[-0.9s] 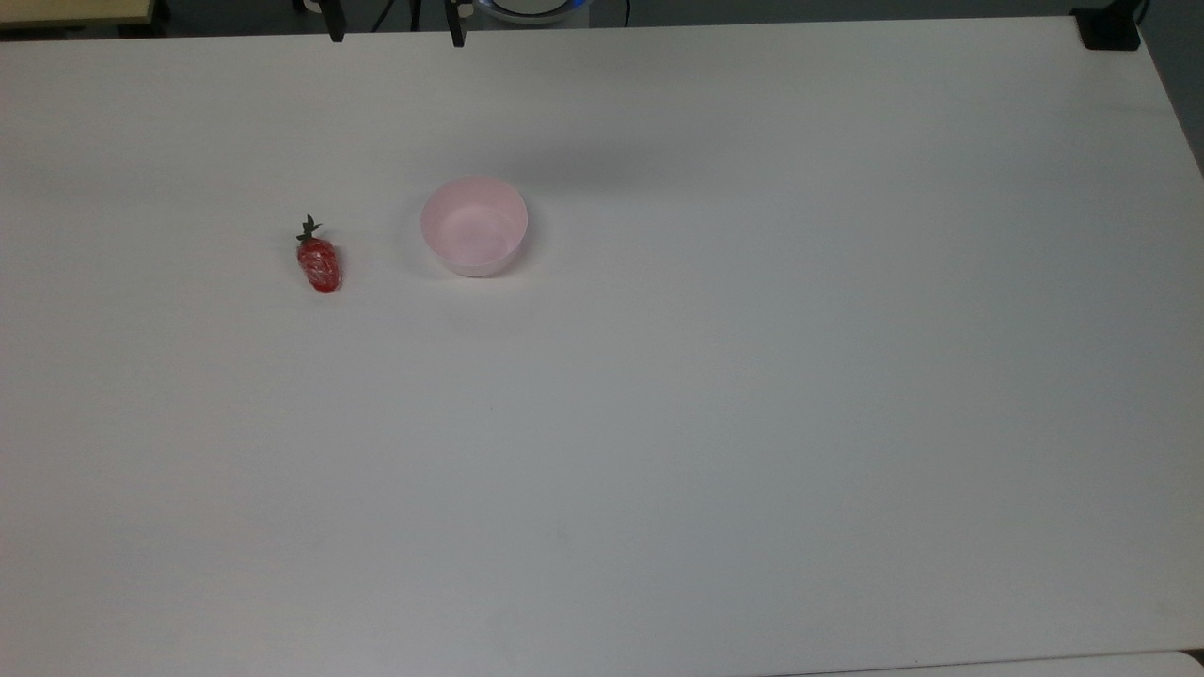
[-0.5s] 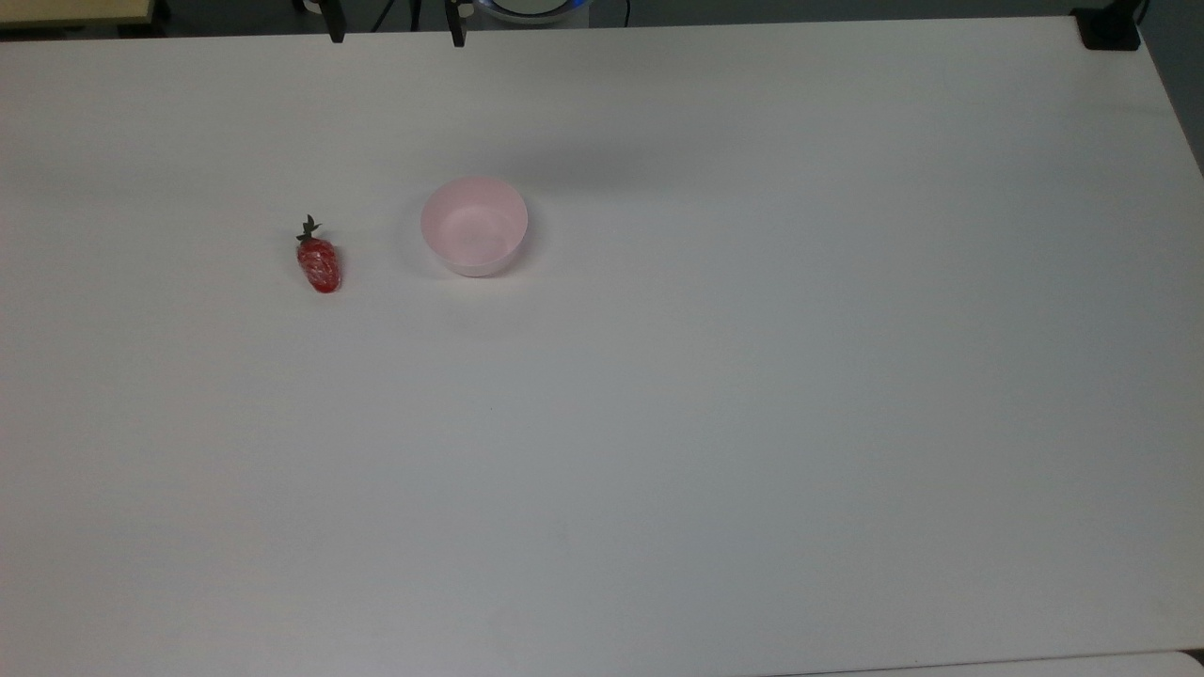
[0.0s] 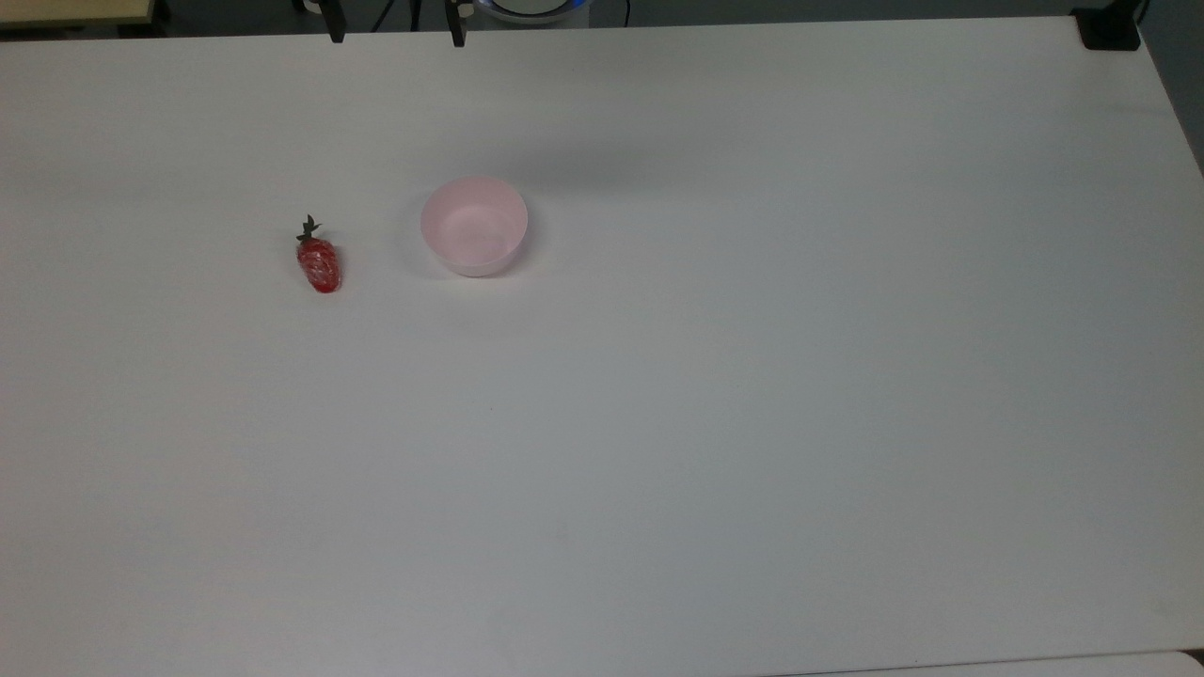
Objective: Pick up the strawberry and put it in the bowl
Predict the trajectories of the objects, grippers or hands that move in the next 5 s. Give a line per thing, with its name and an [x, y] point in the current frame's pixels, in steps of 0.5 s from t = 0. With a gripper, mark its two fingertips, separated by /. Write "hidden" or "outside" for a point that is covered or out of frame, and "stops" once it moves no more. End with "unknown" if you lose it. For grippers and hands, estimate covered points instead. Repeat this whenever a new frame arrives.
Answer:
red strawberry: [318, 259] [318, 259] [318, 259] [318, 259] [318, 259] [318, 259] [326, 263] [334, 259] [416, 194] [466, 207] [463, 236]
black two-finger gripper: [339, 41]/[459, 45] [335, 43]/[457, 43] [312, 61]/[432, 40] [271, 173]/[373, 145] [246, 216]/[341, 204] [262, 254]/[352, 252] [302, 268]/[358, 269] [314, 264]/[361, 265] [397, 202]/[440, 196] [447, 212]/[489, 207] [424, 209]/[505, 197]

